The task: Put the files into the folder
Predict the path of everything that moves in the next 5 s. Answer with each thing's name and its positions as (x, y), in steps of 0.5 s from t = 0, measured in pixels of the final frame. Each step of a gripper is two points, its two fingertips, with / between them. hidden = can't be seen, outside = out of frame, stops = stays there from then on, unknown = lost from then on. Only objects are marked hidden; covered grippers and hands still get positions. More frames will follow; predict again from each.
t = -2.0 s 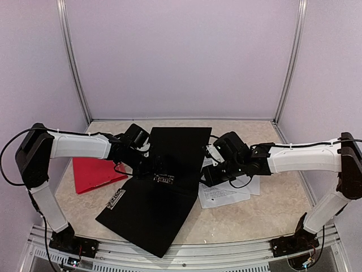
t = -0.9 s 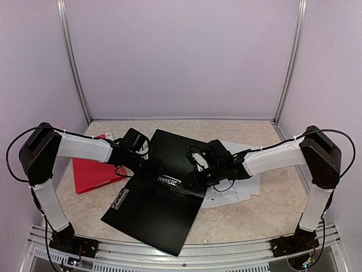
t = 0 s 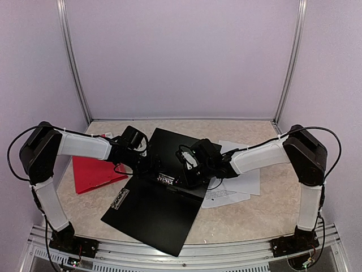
black clip folder: (165, 190) (165, 190) (165, 192) (167, 190) (178, 191) (184, 193) (185, 195) (187, 196) (188, 196) stops
printed paper sheet: (218, 180) (218, 180) (218, 180) (218, 180) (220, 178) (221, 177) (221, 177) (221, 177) (221, 177) (220, 175) (219, 171)
robot's left gripper: (154, 175)/(166, 170) (155, 177)/(166, 172) (155, 178)/(166, 174) (155, 178)/(165, 174) (158, 174)/(169, 178) (167, 176)/(172, 188) (173, 179)/(174, 190) (176, 184)/(176, 190) (176, 186)/(176, 191) stops
robot's right gripper: (173, 184)/(177, 184) (174, 186)/(177, 185) (176, 185)/(177, 185) (178, 183)/(178, 183) (190, 182)/(190, 182) (193, 185)/(193, 185) (194, 184)/(194, 184) (195, 184)/(195, 184) (195, 184)/(195, 184) (195, 184)/(195, 184) (194, 179)/(194, 179)

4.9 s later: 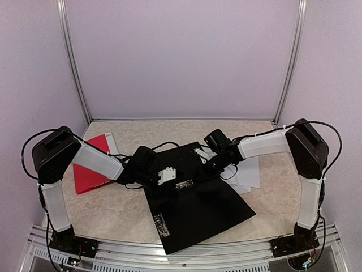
robot's left gripper: (176, 188)/(176, 192) (176, 189)/(176, 192) (177, 189)/(177, 193) (177, 189)/(177, 195) (173, 183)/(176, 195) (179, 183)/(182, 193) (179, 184)/(182, 190) (179, 184)/(181, 190) (179, 184)/(181, 190) (179, 183)/(181, 189) (176, 179)/(182, 193)
robot's right gripper: (194, 180)/(194, 180) (193, 178)/(193, 178) (192, 176)/(192, 176) (194, 177)/(194, 177) (194, 177)/(194, 177) (194, 177)/(194, 177) (194, 177)/(194, 177) (192, 177)/(192, 177) (191, 175)/(191, 175) stops

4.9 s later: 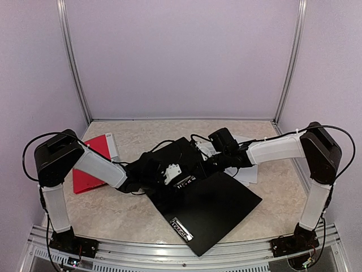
robot's left gripper: (177, 179)/(182, 192) (169, 173)/(179, 192) (163, 173)/(175, 191) (158, 170)/(172, 188) (152, 164)/(168, 181) (144, 162)/(162, 176) (132, 155)/(152, 166) (129, 157)/(150, 165) (139, 149)/(159, 155) (173, 131)/(192, 136) (183, 136)/(201, 141)
robot's right gripper: (190, 174)/(190, 174) (183, 178)/(185, 177) (180, 167)/(188, 163) (197, 175)/(198, 174) (189, 180)/(189, 180) (179, 183)/(179, 183) (170, 191)/(170, 191) (175, 173)/(183, 169) (227, 145)/(243, 145) (246, 149)/(262, 150) (245, 151)/(257, 153)

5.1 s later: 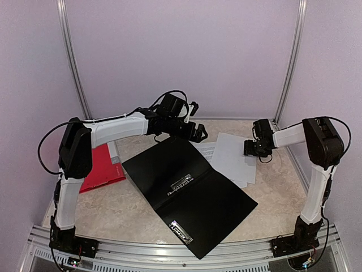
blank white paper sheet: (234, 158) (232, 158) (230, 157) (228, 157) (227, 157) (230, 156) (237, 138) (224, 122) (212, 119) stops
robot's left gripper: (189, 133)/(207, 137) (205, 149)/(219, 148) (201, 153)/(215, 150) (200, 154)/(211, 151) (201, 155)/(211, 152) (196, 154)/(206, 151) (189, 138)/(199, 135) (179, 125)/(190, 120) (181, 129)/(189, 119) (191, 130)/(196, 120) (198, 124)/(199, 120)
robot's right gripper: (245, 151)/(257, 153) (242, 150)/(254, 152) (238, 150)/(249, 152) (233, 150)/(243, 151) (234, 151)/(239, 152) (238, 146)/(240, 146) (240, 124)/(241, 124) (226, 107)/(227, 107) (216, 101)/(217, 101) stops

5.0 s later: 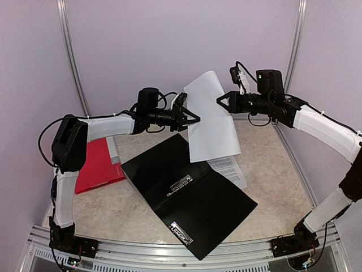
blank white paper sheet: (211, 118) (211, 120) (199, 128) (165, 148) (153, 159) (149, 167) (146, 174) (143, 176) (145, 172) (148, 170) (149, 171)
robot's left gripper: (198, 124)/(199, 120) (194, 123)/(194, 123) (182, 127)/(182, 127) (158, 135)/(158, 135) (151, 148)/(151, 148) (139, 154)/(139, 154) (131, 157)/(132, 157) (125, 162)/(125, 162) (129, 156)/(130, 158) (131, 156)/(131, 156) (133, 159)/(133, 159)
robot's right gripper: (217, 101)/(218, 101) (217, 104)/(220, 104) (215, 112)/(230, 110) (217, 129)/(233, 125) (213, 136)/(228, 132) (211, 139)/(226, 135) (205, 164)/(219, 159) (196, 166)/(209, 161) (190, 164)/(201, 159) (187, 164)/(195, 158) (184, 160)/(191, 153)

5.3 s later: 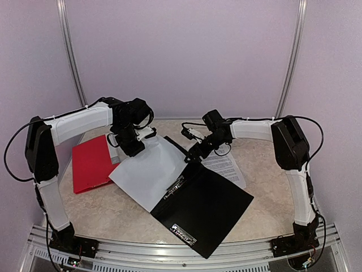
blank white paper sheet: (150, 172) (154, 171) (157, 171) (158, 171) (158, 172) (158, 172) (158, 172) (158, 172) (158, 173) stops
robot's left gripper: (135, 155)/(135, 155) (140, 157)/(140, 157) (140, 153)/(142, 157) (141, 150)/(145, 158) (141, 149)/(145, 158) (136, 134)/(148, 147) (137, 162)/(152, 166) (136, 173)/(151, 171) (137, 179)/(152, 176) (137, 185)/(151, 182) (139, 185)/(153, 182)
robot's right gripper: (185, 162)/(193, 154) (189, 162)/(197, 154) (192, 160)/(201, 151) (194, 163)/(203, 156) (193, 164)/(202, 156) (192, 161)/(202, 152) (180, 182)/(187, 171) (174, 193)/(180, 181) (171, 192)/(178, 181) (170, 193)/(177, 182) (169, 196)/(173, 185)

